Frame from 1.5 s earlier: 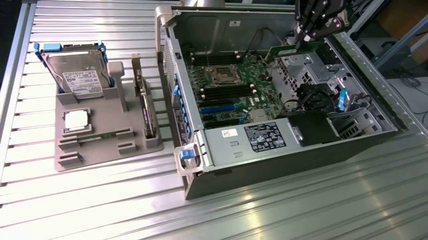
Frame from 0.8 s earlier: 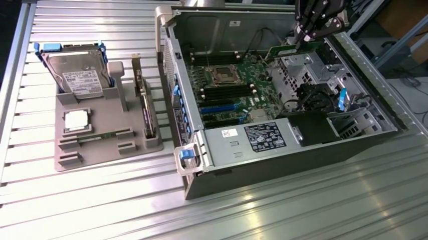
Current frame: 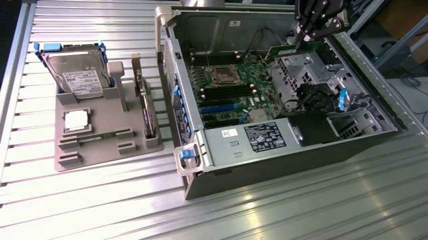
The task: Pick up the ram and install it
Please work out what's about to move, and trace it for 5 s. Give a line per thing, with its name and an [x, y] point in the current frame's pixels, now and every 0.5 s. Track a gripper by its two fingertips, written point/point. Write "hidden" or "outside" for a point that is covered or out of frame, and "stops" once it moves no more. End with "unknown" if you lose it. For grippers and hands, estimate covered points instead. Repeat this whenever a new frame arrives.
green RAM stick: [294, 49] [283, 54] [272, 59] [264, 59] [257, 61] [253, 64] [249, 67] [245, 70] [241, 74] [238, 78] [236, 83]
gripper: [300, 42]/[300, 43] [296, 44]/[296, 45] [280, 51]/[281, 52] [265, 53]/[266, 54] [260, 52]/[260, 53] [254, 56]/[255, 57] [250, 52]/[250, 53] [247, 60]/[248, 61] [244, 66]/[245, 67] [241, 70]/[241, 72] [239, 75]/[239, 76]

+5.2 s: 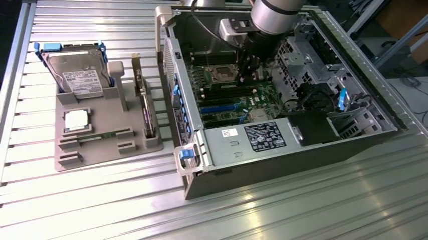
green RAM stick: [235, 85] [234, 88] [232, 89] [231, 91] stops
gripper: [239, 77]/[239, 78] [238, 80]/[238, 81] [235, 82]/[236, 83] stops

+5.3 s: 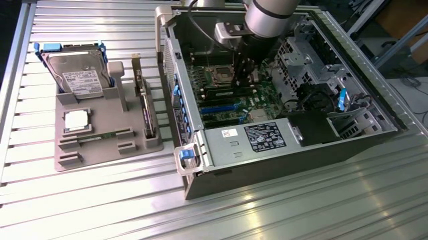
gripper: [234, 80]/[235, 84] [239, 79]/[239, 79] [253, 78]/[253, 78] [268, 76]/[268, 76] [276, 64]/[276, 65] [276, 64]/[276, 64] [261, 69]/[261, 69] [253, 73]/[253, 73] [255, 78]/[255, 78] [252, 82]/[252, 82] [252, 83]/[252, 83]

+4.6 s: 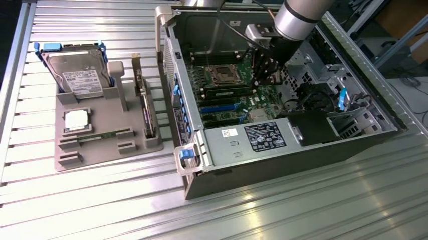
gripper: [252, 82]/[252, 82] [252, 83]/[252, 83] [252, 80]/[252, 80] [234, 81]/[234, 81] [218, 83]/[218, 83] [213, 85]/[213, 85] [213, 86]/[213, 86] [219, 82]/[219, 82] [226, 81]/[226, 81] [234, 80]/[234, 80] [238, 80]/[238, 80]

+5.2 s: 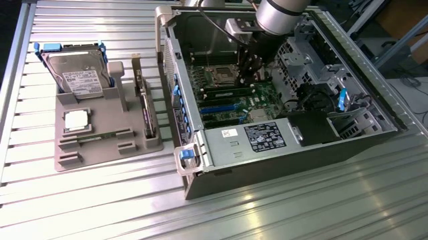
gripper: [239, 80]/[239, 80] [249, 79]/[249, 79] [264, 77]/[264, 77] [271, 73]/[271, 73] [273, 71]/[273, 71] stops

